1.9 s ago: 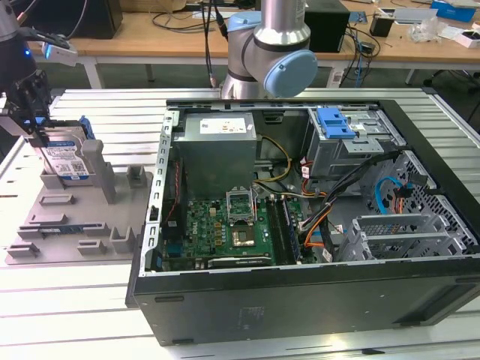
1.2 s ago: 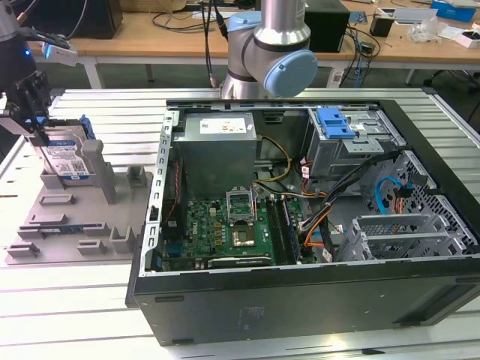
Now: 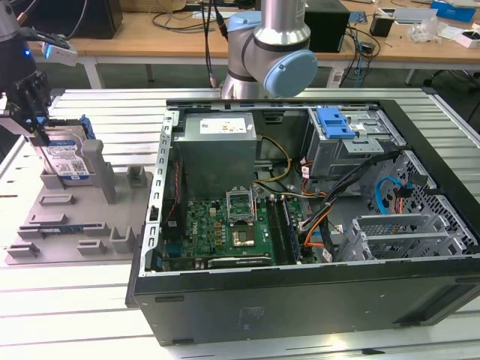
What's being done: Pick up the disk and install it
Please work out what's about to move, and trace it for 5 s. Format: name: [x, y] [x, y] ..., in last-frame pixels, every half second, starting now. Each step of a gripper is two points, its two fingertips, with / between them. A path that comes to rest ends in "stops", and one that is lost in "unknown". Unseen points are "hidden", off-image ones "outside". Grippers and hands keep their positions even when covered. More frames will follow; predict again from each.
hard disk in blue caddy: [67, 154] [67, 154] [67, 153] [64, 148] [58, 137] [52, 126] [47, 115] [41, 103] [33, 86] [26, 70] [18, 55]
gripper: [48, 136]/[42, 145] [48, 136]/[42, 145] [48, 136]/[42, 145] [46, 133]/[41, 142] [41, 123]/[35, 133] [33, 108]/[27, 117] [26, 95]/[19, 104] [19, 81]/[11, 90] [11, 66]/[3, 75] [0, 46]/outside outside

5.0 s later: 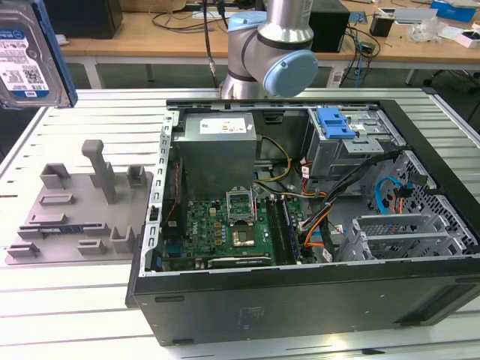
hard disk in blue caddy: [18, 55] [17, 52] [17, 52] [18, 52] [24, 53] [38, 56] [53, 58] [70, 62] [92, 66] [114, 70] [134, 73]
gripper: outside outside outside outside outside outside [23, 31]/[14, 39] [43, 34]/[35, 42] [66, 37]/[59, 45] [87, 40]/[81, 49] [108, 43]/[102, 52]

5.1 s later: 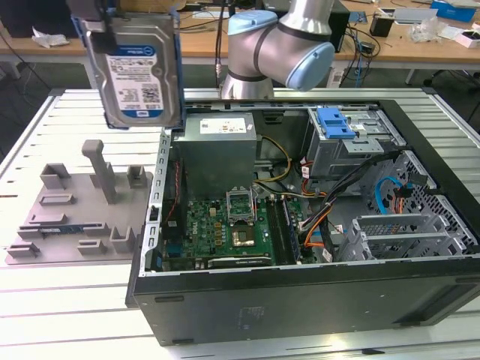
hard disk in blue caddy: [138, 74] [162, 77] [187, 81] [211, 85] [235, 90] [258, 95] [282, 101] [306, 107] [328, 115] [347, 124] [362, 129]
gripper: [112, 44]/[107, 53] [135, 47]/[131, 57] [162, 52]/[160, 62] [192, 57]/[191, 66] [211, 60]/[212, 71] [236, 66]/[238, 77] [266, 73]/[270, 85] [285, 78]/[290, 90] [303, 84]/[310, 97] [322, 91]/[329, 105] [341, 100]/[351, 114]

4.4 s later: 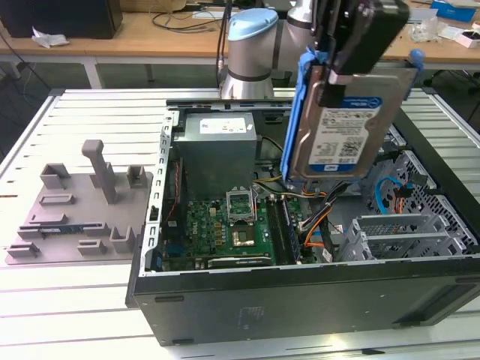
hard disk in blue caddy: [344, 123] [359, 128] [368, 131] [370, 131] [370, 131] [370, 131] [371, 131] stops
gripper: [318, 90]/[325, 103] [337, 98]/[345, 112] [342, 100]/[352, 114] [344, 100]/[353, 115] [345, 100]/[354, 114] stops

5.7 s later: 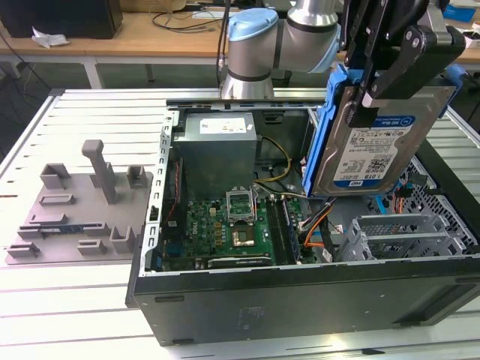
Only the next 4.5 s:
hard disk in blue caddy: [378, 139] [382, 144] [387, 148] [396, 150] [403, 152] [410, 154] [420, 156] [429, 157] [440, 159] [449, 160]
gripper: [350, 108]/[359, 124] [351, 111]/[361, 128] [357, 116]/[367, 134] [366, 118]/[377, 136] [374, 120]/[385, 139] [381, 122]/[393, 141] [391, 124]/[404, 143] [402, 126]/[415, 145] [413, 127]/[427, 147] [423, 128]/[438, 147]

